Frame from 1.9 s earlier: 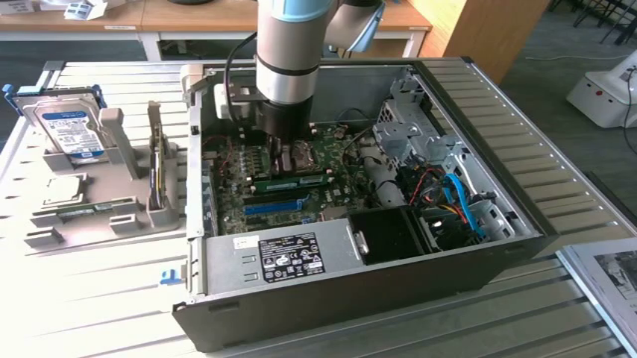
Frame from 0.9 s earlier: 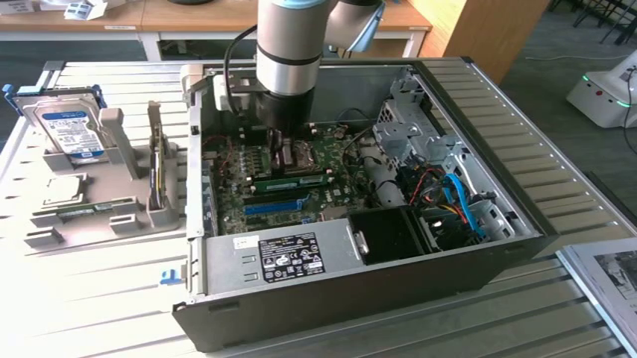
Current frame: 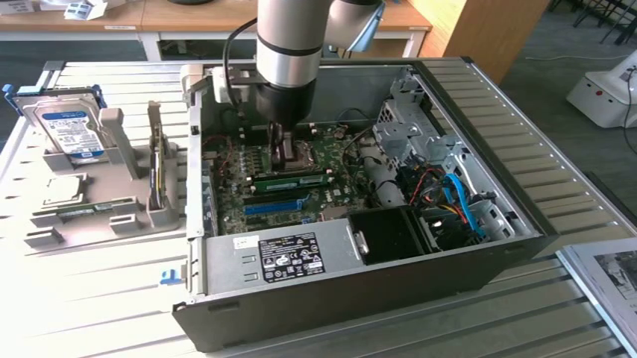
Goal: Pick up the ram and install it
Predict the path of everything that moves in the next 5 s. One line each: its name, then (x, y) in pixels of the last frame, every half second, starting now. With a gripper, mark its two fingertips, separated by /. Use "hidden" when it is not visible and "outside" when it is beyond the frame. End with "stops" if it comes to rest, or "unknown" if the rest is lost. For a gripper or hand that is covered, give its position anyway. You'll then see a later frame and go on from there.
black robot gripper: (279, 169)/(279, 166) (279, 167)/(279, 164) (279, 164)/(279, 161) (279, 162)/(279, 159) (280, 159)/(280, 156) (280, 157)/(280, 154) (280, 155)/(280, 152) (280, 151)/(280, 148) (280, 146)/(280, 143) stops

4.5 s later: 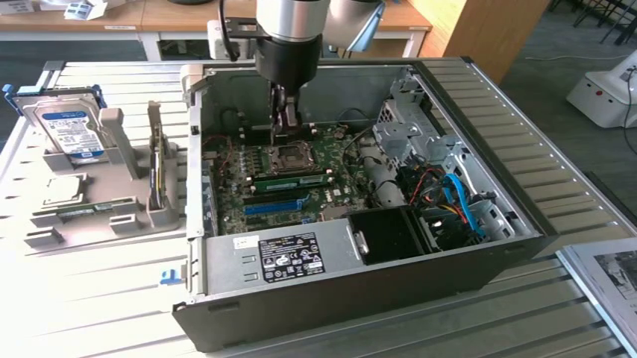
black robot gripper: (280, 144)/(280, 141) (280, 143)/(280, 140) (281, 141)/(281, 138) (281, 140)/(281, 137) (281, 140)/(281, 137) (281, 140)/(281, 137) (285, 140)/(285, 137) (290, 140)/(290, 137) (295, 139)/(295, 136) stops

